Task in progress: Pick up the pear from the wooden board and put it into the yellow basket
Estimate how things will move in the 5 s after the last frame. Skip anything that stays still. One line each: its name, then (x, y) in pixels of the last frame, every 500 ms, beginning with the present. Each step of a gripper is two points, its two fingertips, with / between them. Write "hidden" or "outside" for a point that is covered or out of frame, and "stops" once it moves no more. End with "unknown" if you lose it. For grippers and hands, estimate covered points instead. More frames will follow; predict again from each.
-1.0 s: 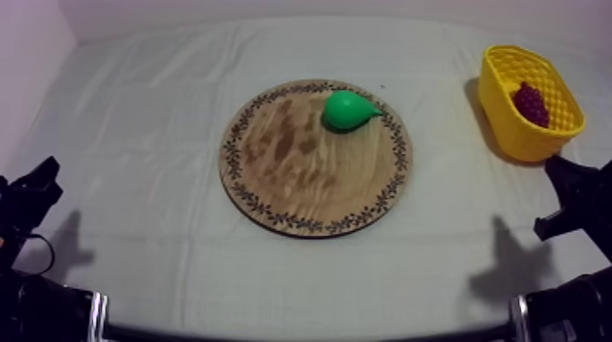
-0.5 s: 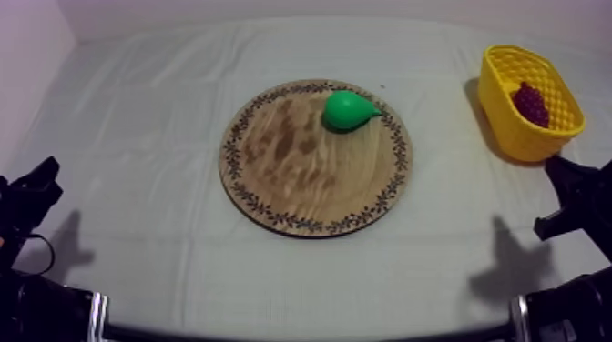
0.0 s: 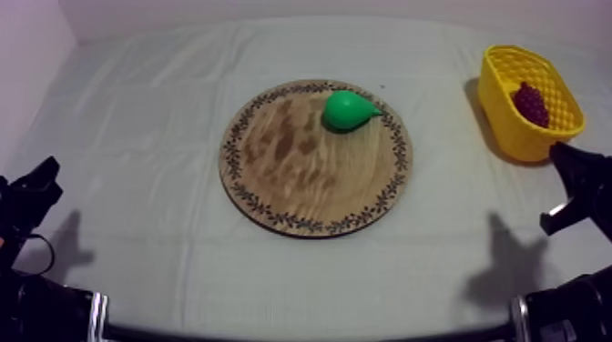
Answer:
green pear: (349, 111) (349, 111) (349, 111) (349, 111) (349, 111) (349, 111) (349, 111) (349, 111) (350, 108) (352, 100) (383, 42)
robot's right gripper: (556, 153)/(557, 152) (564, 56)/(565, 55) outside outside (386, 22)/(386, 22) (377, 53)/(379, 16) (367, 75)/(369, 28) (352, 102)/(357, 60) (351, 120)/(357, 83) (348, 123)/(352, 94) (372, 56)/(382, 27)

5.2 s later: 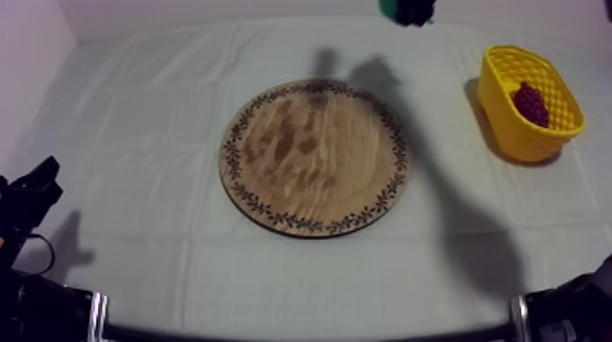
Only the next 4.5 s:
green pear: (403, 6) (489, 29) (554, 55) (538, 94) (524, 120) stops
robot's right gripper: (401, 19)/outside (508, 0)/outside (540, 58)/(571, 57) (526, 80)/(565, 79) (540, 67)/(579, 65) (558, 64)/(589, 60) (560, 132)/(569, 128) (551, 166)/(552, 165) (548, 172)/(549, 172) (542, 176)/(543, 176)

